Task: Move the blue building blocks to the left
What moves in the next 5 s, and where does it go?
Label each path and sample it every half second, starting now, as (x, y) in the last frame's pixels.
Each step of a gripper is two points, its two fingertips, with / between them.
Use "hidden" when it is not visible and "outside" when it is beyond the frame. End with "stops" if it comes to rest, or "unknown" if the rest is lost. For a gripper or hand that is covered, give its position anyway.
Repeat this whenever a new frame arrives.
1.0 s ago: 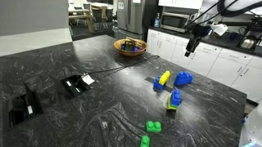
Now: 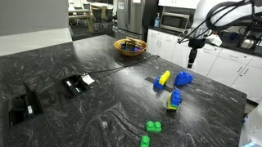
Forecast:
blue building blocks: (183, 79) (183, 79) (183, 79) (183, 79) (183, 79) (183, 79) (183, 79) (182, 75) (180, 64) (166, 55) (142, 66)
gripper: (191, 63)/(190, 68) (191, 63)/(191, 69) (188, 71)/(193, 77) (187, 72)/(194, 79) (186, 71)/(193, 78) (183, 72)/(189, 79) (180, 78)/(185, 83) (179, 78)/(181, 80) (177, 63)/(179, 66) (163, 54)/(166, 57) (139, 65)/(143, 68)

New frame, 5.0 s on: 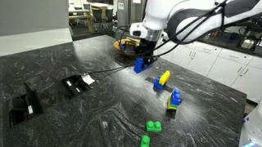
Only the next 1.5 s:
blue building blocks: (142, 66) (134, 89) (141, 104) (143, 104)
gripper: (139, 65)/(143, 68) (130, 89)/(136, 92) (139, 106)/(145, 106) (139, 101)/(150, 101)

